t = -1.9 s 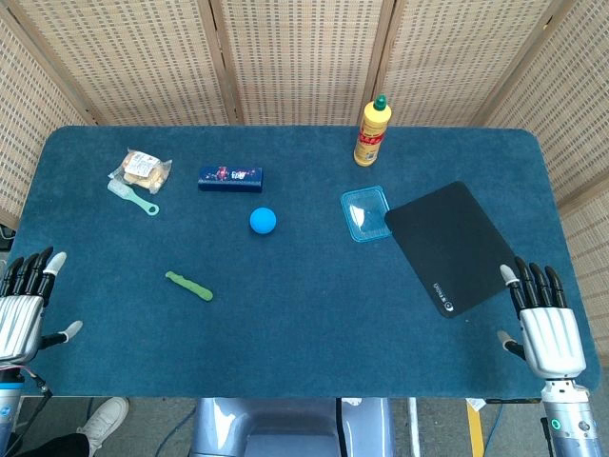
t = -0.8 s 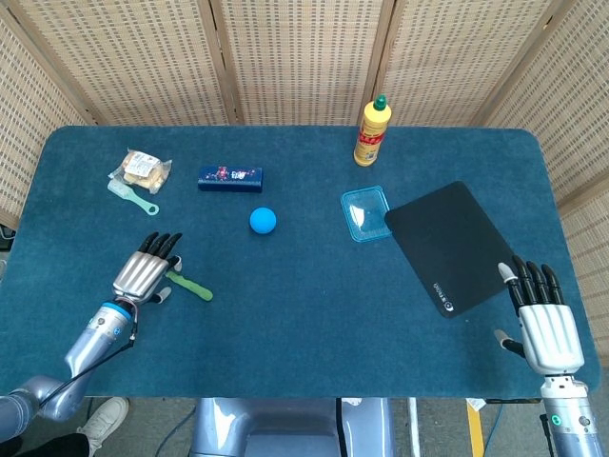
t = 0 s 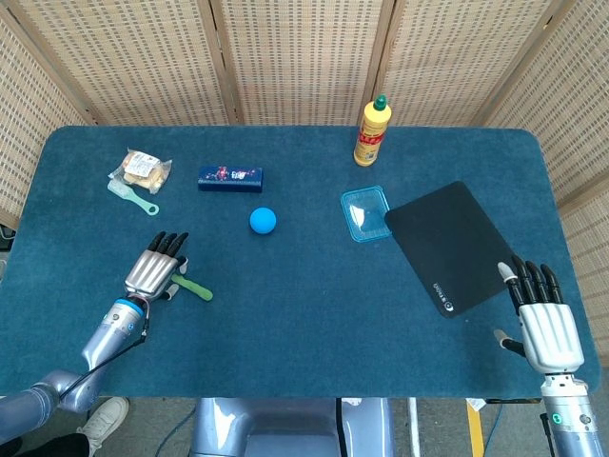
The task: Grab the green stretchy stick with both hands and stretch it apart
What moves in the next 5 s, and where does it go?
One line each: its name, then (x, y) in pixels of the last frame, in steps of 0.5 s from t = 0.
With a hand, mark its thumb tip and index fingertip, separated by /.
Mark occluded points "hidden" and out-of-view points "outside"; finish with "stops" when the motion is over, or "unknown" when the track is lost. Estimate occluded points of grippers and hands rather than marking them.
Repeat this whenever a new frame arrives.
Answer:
green stretchy stick: (190, 286) (190, 286) (194, 284) (201, 275) (251, 277) (299, 284) (315, 291) (321, 297) (324, 300) stops
left robot hand: (177, 286)/(182, 272) (180, 284)/(185, 274) (183, 284)/(186, 276) (191, 279)/(194, 270) (243, 282)/(246, 271) (292, 289)/(295, 278) (307, 295)/(310, 285) (313, 301)/(316, 290) stops
right robot hand: (496, 332)/(501, 265) (497, 332)/(501, 265) (495, 332)/(500, 265) (480, 329)/(475, 265) (426, 315)/(403, 272) (371, 306)/(345, 281) (349, 305)/(325, 285) (339, 305)/(318, 288) (337, 307)/(319, 293) (337, 309)/(325, 299) (341, 309)/(329, 299)

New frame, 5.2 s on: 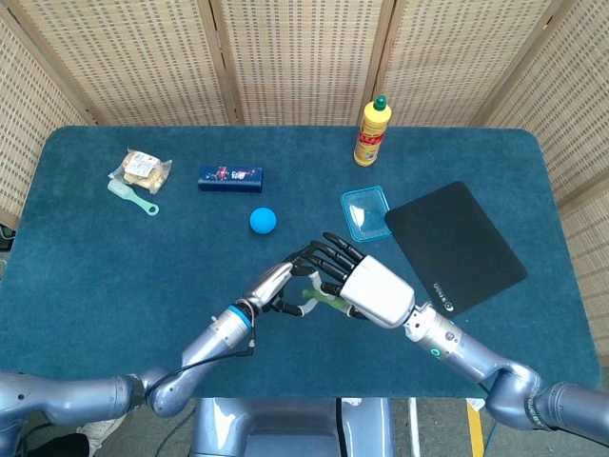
green stretchy stick: (325, 299) (321, 283) (309, 264) (300, 245) (299, 228) (305, 221) (313, 225) (313, 228) (359, 244) (524, 299) (543, 313)
left robot hand: (316, 300)/(318, 289) (288, 281)/(291, 272) (241, 260)/(243, 251) (187, 242)/(189, 233) (138, 226)/(141, 217) (93, 209)/(97, 201) (48, 195)/(57, 189) (16, 186)/(26, 179) outside outside outside
right robot hand: (343, 308)/(330, 298) (359, 296)/(351, 285) (382, 280)/(375, 269) (418, 259)/(412, 248) (462, 241)/(458, 229) (517, 242)/(516, 230) (575, 260)/(576, 247) (606, 273)/(607, 257) outside outside outside

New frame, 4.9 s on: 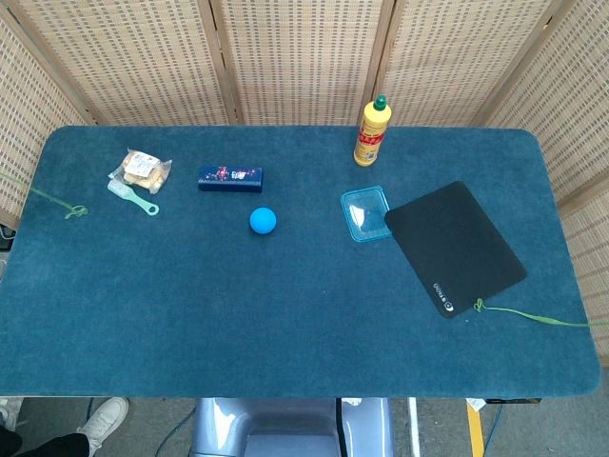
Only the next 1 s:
green stretchy stick: (544, 320) (536, 283) (443, 281)
left robot hand: outside (46, 195)/(56, 189) (78, 216)/(89, 214)
right robot hand: outside (584, 261)/(584, 248) (450, 252)/(447, 241)

